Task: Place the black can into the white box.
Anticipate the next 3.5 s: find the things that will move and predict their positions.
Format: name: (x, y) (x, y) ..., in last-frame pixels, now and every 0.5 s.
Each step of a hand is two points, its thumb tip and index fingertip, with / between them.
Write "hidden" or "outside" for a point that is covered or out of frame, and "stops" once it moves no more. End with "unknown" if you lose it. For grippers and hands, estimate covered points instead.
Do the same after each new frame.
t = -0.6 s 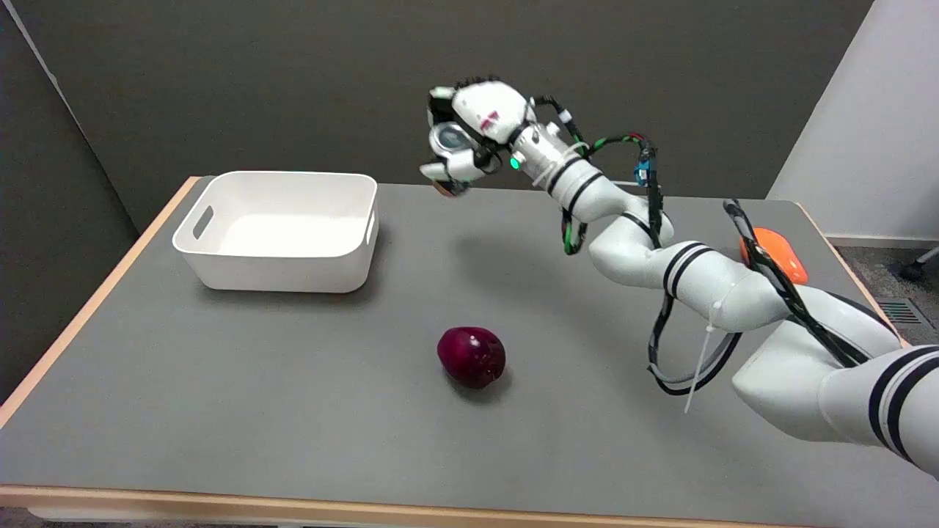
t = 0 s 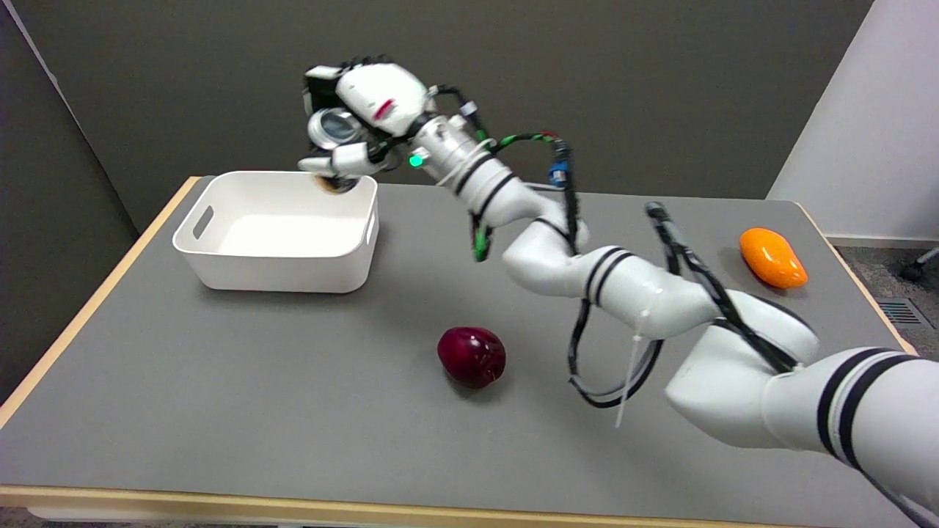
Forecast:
black can: (336, 151) (317, 182) (297, 214) (279, 185) (304, 204) (327, 227) (337, 243) (340, 251)
white five-fingered robot hand: (301, 164)/(310, 113) (281, 194)/(290, 144) (261, 223)/(271, 176) (240, 192)/(249, 145) (268, 213)/(277, 169) (295, 233)/(305, 192) (282, 213)/(292, 154) (268, 195)/(277, 122)

